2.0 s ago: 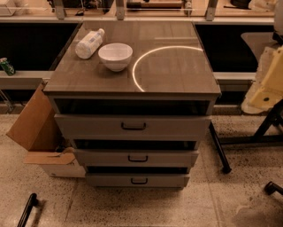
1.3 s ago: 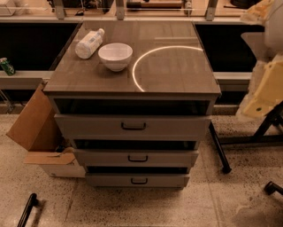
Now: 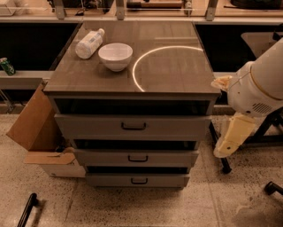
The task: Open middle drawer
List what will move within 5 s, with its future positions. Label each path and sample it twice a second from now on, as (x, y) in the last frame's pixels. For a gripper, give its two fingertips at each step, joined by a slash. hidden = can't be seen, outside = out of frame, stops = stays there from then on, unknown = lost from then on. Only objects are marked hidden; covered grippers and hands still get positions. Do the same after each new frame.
robot gripper: (212, 84)/(217, 155) (200, 101)/(208, 162) (192, 112)/(201, 168) (187, 119)/(196, 174) (181, 129)/(192, 184) (175, 138)/(187, 192) (171, 141)/(183, 194) (162, 151)/(175, 198) (161, 153)/(172, 198) (164, 151)/(174, 195) (169, 148)/(176, 191)

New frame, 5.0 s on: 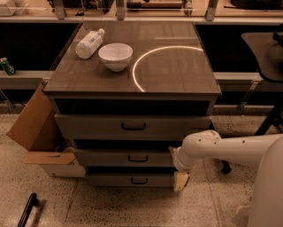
gray drawer with black handle: (136, 154) (136, 154) (136, 154) (136, 155) (136, 156) (136, 160) (135, 164) (135, 167) (135, 170) (134, 173) (134, 175)
robot gripper: (169, 148)/(176, 191) (170, 146)/(176, 187) (171, 145)/(176, 184) (172, 147)/(174, 178) (172, 150)/(172, 168) (173, 156)/(173, 171) (173, 162)/(174, 176) (174, 168)/(174, 183) (174, 174)/(175, 189) (174, 179)/(175, 194) (173, 184)/(174, 197)

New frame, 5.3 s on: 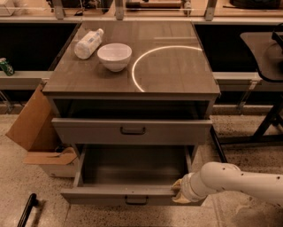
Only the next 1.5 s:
robot gripper: (172, 187)/(173, 199) (172, 187)/(173, 199) (171, 187)/(172, 199) (174, 174)/(179, 213)

